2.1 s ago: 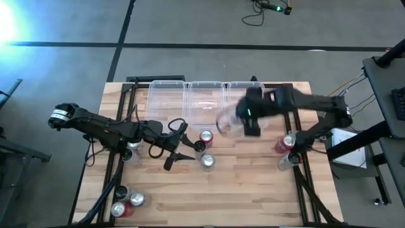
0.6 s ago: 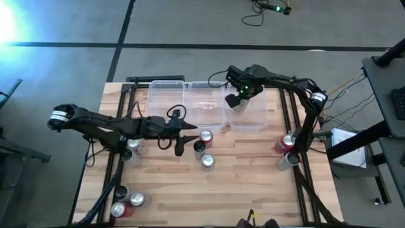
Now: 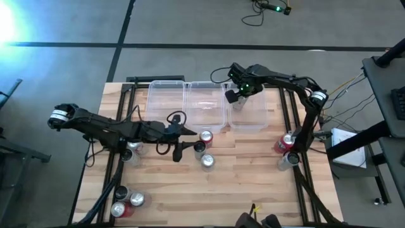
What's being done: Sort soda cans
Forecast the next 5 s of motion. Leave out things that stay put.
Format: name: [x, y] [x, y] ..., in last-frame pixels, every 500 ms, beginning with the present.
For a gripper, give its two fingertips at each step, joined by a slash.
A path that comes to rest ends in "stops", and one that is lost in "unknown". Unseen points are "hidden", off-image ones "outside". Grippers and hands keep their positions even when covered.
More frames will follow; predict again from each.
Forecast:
robot's left gripper: [197, 135]/[198, 142] [198, 138]/[198, 146] [198, 142]/[197, 150] [196, 144]/[195, 153] stops
robot's right gripper: [234, 101]/[245, 97] [237, 94]/[248, 88] [227, 126]/[235, 112] [212, 161]/[214, 144] [205, 164]/[209, 148] [205, 168]/[209, 153] [207, 169]/[211, 154] [206, 170]/[209, 155] [201, 170]/[204, 155] [205, 170]/[207, 156] [211, 170]/[211, 154]

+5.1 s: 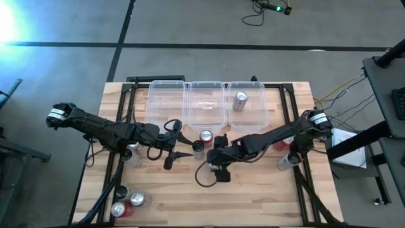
silver soda can: [210, 163] [214, 162] [217, 161] [234, 135] [250, 109] stops
robot's left gripper: [195, 146]/[193, 155] [195, 146]/[194, 155] [197, 142]/[196, 150] [199, 142]/[199, 150] [201, 141]/[200, 149] [201, 141]/[200, 149] [198, 140]/[197, 149] stops
robot's right gripper: [212, 170]/[211, 155] [212, 172]/[211, 156] [216, 165]/[214, 152] [239, 115]/[243, 102] [247, 111]/[252, 100] [248, 111]/[253, 102] [245, 112]/[251, 103] [246, 110]/[252, 99] [269, 114]/[275, 101] [273, 119]/[278, 106] [271, 123]/[276, 110]

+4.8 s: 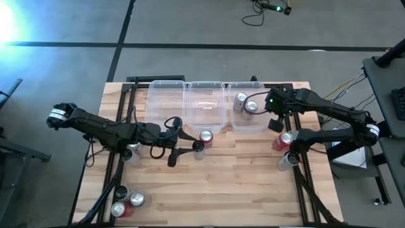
robot's left gripper: [197, 141]/[196, 150] [196, 141]/[195, 149] [174, 123]/[178, 130] [143, 126]/[152, 133] [132, 140]/[142, 145] [127, 142]/[138, 147] [133, 140]/[144, 145] [146, 141]/[156, 146] [148, 144]/[157, 150] [148, 147]/[157, 153] [150, 144]/[159, 151]
robot's right gripper: [272, 122]/[277, 109] [272, 123]/[277, 110] [268, 118]/[274, 105] [251, 146]/[249, 129] [247, 163]/[242, 146] [248, 164]/[243, 147] stops

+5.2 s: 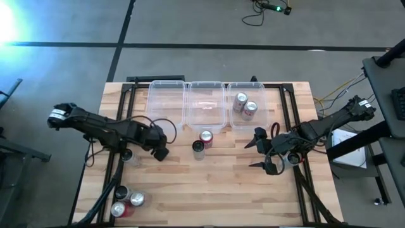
silver soda can: hidden [166, 149] [167, 149] [168, 150] [169, 150] hidden [184, 130] [203, 141] [223, 159] [230, 170] hidden
robot's left gripper: [153, 145]/[162, 152] [157, 148]/[166, 155] [160, 149]/[168, 157] [162, 147]/[171, 156] [166, 142]/[175, 151] [165, 146]/[172, 154] [176, 130]/[180, 143] [208, 129]/[209, 144] [232, 154]/[230, 168] [233, 165]/[233, 178] [229, 166]/[229, 180]
robot's right gripper: [249, 166]/[245, 149] [249, 166]/[245, 149] [249, 165]/[245, 149] [248, 164]/[245, 148] [248, 164]/[245, 148] [248, 164]/[245, 148] [245, 150]/[246, 133] [242, 146]/[243, 129] [249, 146]/[250, 130] [251, 161]/[250, 144] [249, 175]/[247, 158]

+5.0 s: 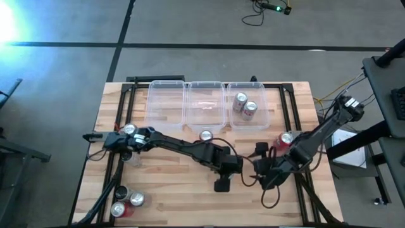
silver soda can: hidden hidden hidden hidden hidden [228, 147] [240, 114] [241, 113] [240, 115] stops
robot's left gripper: [229, 166]/[229, 180] [224, 162]/[223, 180] [212, 162]/[214, 180] [205, 164]/[203, 183] [196, 151]/[196, 171] [183, 131]/[186, 149] [183, 119]/[189, 135] [184, 126]/[188, 143] [183, 125]/[188, 140] [184, 126]/[189, 142] [179, 134]/[183, 151]
robot's right gripper: [249, 175]/[247, 158] [239, 183]/[237, 165] [224, 181]/[221, 164] [223, 177]/[221, 161] [225, 176]/[222, 162] [230, 160]/[228, 146] [246, 111]/[249, 98] [243, 118]/[242, 107] [241, 117]/[240, 107] [240, 119]/[238, 109] [240, 120]/[238, 109]

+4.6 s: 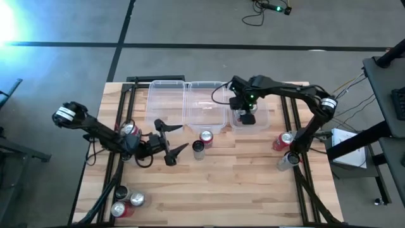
robot's left gripper: [183, 127]/[188, 144] [178, 133]/[182, 150] [175, 131]/[179, 148] [161, 143]/[165, 157] [154, 170]/[155, 187] [146, 187]/[143, 206] [140, 187]/[136, 207] [139, 187]/[136, 206] [141, 189]/[139, 205] [162, 186]/[159, 199] [187, 177]/[185, 190]
robot's right gripper: [240, 120]/[238, 110] [239, 118]/[238, 106] [244, 113]/[244, 99] [229, 133]/[226, 117] [221, 150]/[220, 133] [216, 168]/[218, 151] [207, 186]/[210, 169] [202, 189]/[205, 172] [206, 198]/[209, 179] [209, 200]/[212, 182] [214, 195]/[219, 179]

